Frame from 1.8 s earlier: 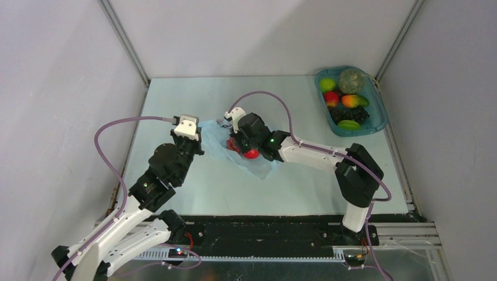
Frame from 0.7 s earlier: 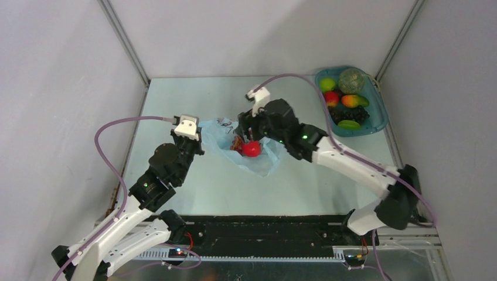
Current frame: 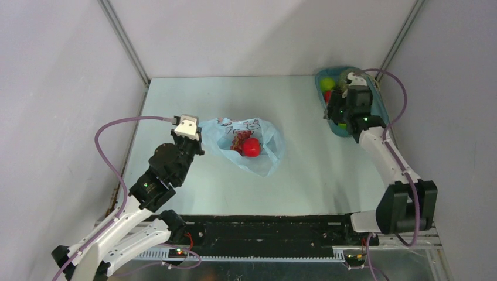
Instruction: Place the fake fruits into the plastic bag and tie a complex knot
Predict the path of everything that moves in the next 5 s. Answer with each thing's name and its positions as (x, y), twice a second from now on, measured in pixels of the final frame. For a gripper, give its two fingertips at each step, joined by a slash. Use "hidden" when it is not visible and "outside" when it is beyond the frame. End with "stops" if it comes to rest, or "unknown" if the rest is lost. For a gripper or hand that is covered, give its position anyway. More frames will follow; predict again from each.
dark brown round fruit: (338, 115) (338, 115) (338, 115) (338, 115) (339, 115) (343, 111) hidden (328, 84) (282, 104) (244, 132) (233, 146)
robot's right gripper: (326, 111)/(341, 114) (341, 115)/(355, 120) (336, 109)/(350, 112) (332, 112)/(346, 115) (331, 117)/(344, 120) (334, 116)/(347, 119) (348, 94)/(363, 97) (342, 79)/(359, 81) (278, 104)/(292, 99) (232, 141)/(244, 134) (231, 146)/(243, 139)

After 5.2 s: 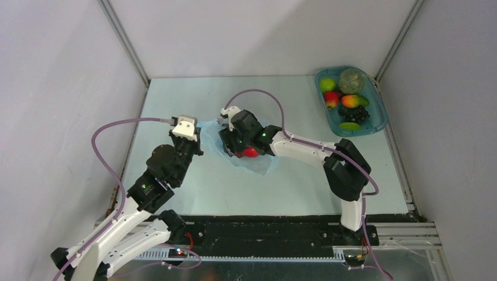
dark brown round fruit: (231, 148) (232, 153) (234, 154) (234, 154) (234, 155) (234, 155) (235, 156) (235, 156) (235, 156) (237, 157) (239, 158)
robot's right gripper: (226, 149)/(238, 141) (224, 151)/(240, 140) (230, 137)/(247, 126) (294, 103)/(311, 103) (327, 101)/(341, 107) (337, 90)/(347, 95) (336, 88)/(345, 94) (336, 89)/(344, 96) (337, 90)/(343, 96) (342, 91)/(349, 97) (345, 97)/(353, 102)

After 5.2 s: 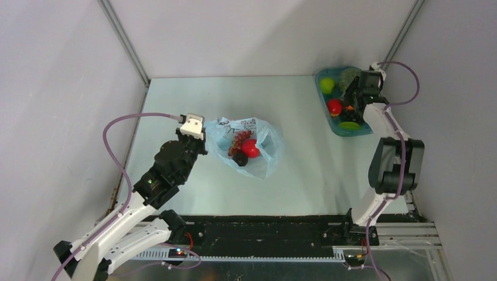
dark red fruit: (346, 99) (283, 107) (239, 141) hidden hidden hidden hidden hidden hidden hidden (266, 137)
robot's left gripper: (204, 126)/(204, 126) (205, 126)/(205, 126) (204, 126)/(204, 126) (203, 126)/(203, 126) (203, 126)/(203, 126) (203, 126)/(203, 126) (203, 126)/(203, 126) (204, 126)/(204, 126) (204, 126)/(204, 126) (202, 126)/(202, 126) (195, 114)/(195, 114)
robot's right gripper: (344, 96)/(352, 101) (281, 107)/(289, 104) (237, 146)/(244, 138) (247, 145)/(255, 139) (262, 145)/(270, 139) (259, 147)/(272, 137) (254, 138)/(271, 128) (256, 153)/(270, 144) (262, 154)/(273, 144) (280, 145)/(280, 145) (295, 104)/(295, 104)

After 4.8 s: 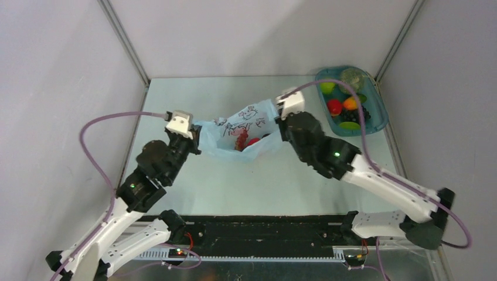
light blue plastic bag: (242, 134) (251, 165) (254, 179) (254, 178) (254, 178) (273, 147) (279, 155) (279, 155) (279, 155) (281, 156) (283, 157)
round red fruit: (255, 145) hidden hidden hidden hidden (282, 151) (281, 161) (281, 161) (281, 161) hidden hidden
red grape bunch: (241, 140) hidden (262, 179) hidden hidden hidden hidden hidden hidden hidden hidden
robot's left gripper: (201, 123)/(201, 123) (209, 125)/(209, 125) (218, 138)/(218, 138) (217, 136)/(217, 136) (218, 135)/(218, 135) (222, 126)/(222, 126) (237, 130)/(237, 130) stops
robot's right gripper: (283, 117)/(283, 117) (305, 118)/(305, 118) (290, 141)/(311, 132) (276, 156)/(295, 137) (290, 151)/(297, 144) (317, 109)/(317, 109) (316, 116)/(334, 116) (299, 122)/(324, 106) (240, 154)/(251, 128) (227, 160)/(240, 137) (238, 142)/(238, 142)

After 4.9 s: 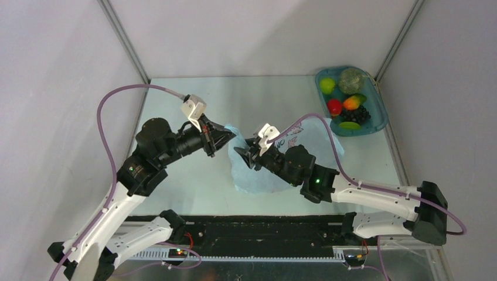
light blue plastic bag: (283, 156) (283, 160) (281, 163) (279, 165) (277, 166) (275, 172) (275, 174) (275, 174) (275, 174) (274, 170) (270, 166)
round red fruit: hidden hidden (281, 163) hidden hidden (272, 166) stops
robot's left gripper: (237, 131)/(237, 131) (222, 128)/(236, 145) (240, 131)/(249, 145) (251, 135)/(256, 145) (257, 143)/(257, 143) (258, 160)/(258, 160) (255, 173)/(255, 173) (255, 174)/(255, 174) (257, 162)/(256, 182) (263, 161)/(265, 166) (256, 152)/(256, 152)
robot's right gripper: (235, 147)/(241, 140) (243, 141)/(243, 141) (245, 148)/(245, 148) (245, 152)/(245, 152) (248, 158)/(252, 147) (264, 171)/(268, 143) (252, 176)/(250, 151) (249, 166)/(249, 166) (247, 155)/(247, 155) (248, 143)/(248, 143) (252, 137)/(266, 122)

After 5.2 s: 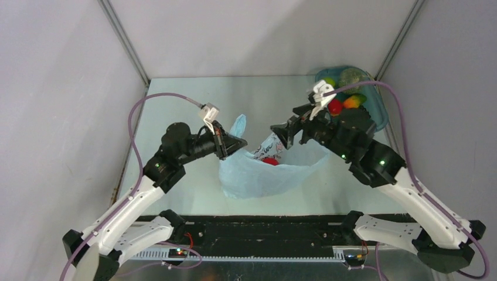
light blue plastic bag: (269, 165) (266, 165) (263, 165) (260, 165) (256, 166) (254, 167) (254, 167) (254, 167) (252, 170) (256, 173) (256, 173)
robot's left gripper: (247, 142)/(247, 142) (244, 144)/(244, 144) (244, 146)/(244, 146) (230, 131)/(242, 144) (245, 100)/(257, 121) (272, 113)/(280, 126) (282, 123)/(287, 131) (285, 130)/(285, 130) (286, 130)/(286, 130) (285, 137)/(285, 137) (286, 138)/(286, 138)
robot's right gripper: (272, 126)/(292, 110) (303, 149)/(320, 137) (300, 150)/(306, 145) (291, 138)/(291, 138) (282, 138)/(282, 138) (281, 134)/(281, 134) (280, 134)/(280, 134) (280, 136)/(282, 134) (287, 155)/(300, 134) (281, 148)/(294, 124) (276, 145)/(279, 136)

